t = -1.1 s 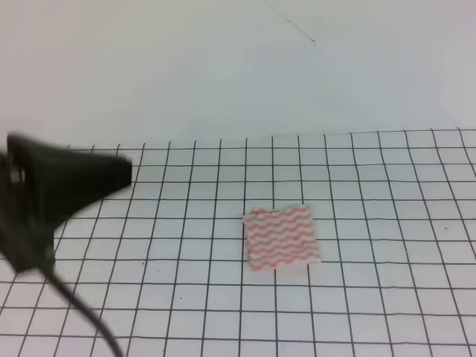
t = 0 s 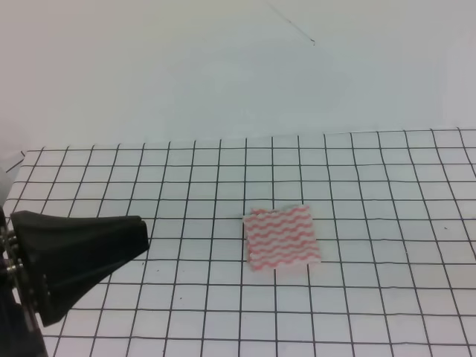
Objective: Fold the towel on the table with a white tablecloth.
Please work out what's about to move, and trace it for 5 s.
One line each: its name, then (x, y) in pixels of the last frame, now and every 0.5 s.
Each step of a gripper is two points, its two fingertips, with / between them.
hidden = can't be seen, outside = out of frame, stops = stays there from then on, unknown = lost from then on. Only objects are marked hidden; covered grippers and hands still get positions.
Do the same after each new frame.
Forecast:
left gripper: (145, 226)/(148, 241) (139, 213)/(142, 228) outside outside outside outside outside outside outside outside outside

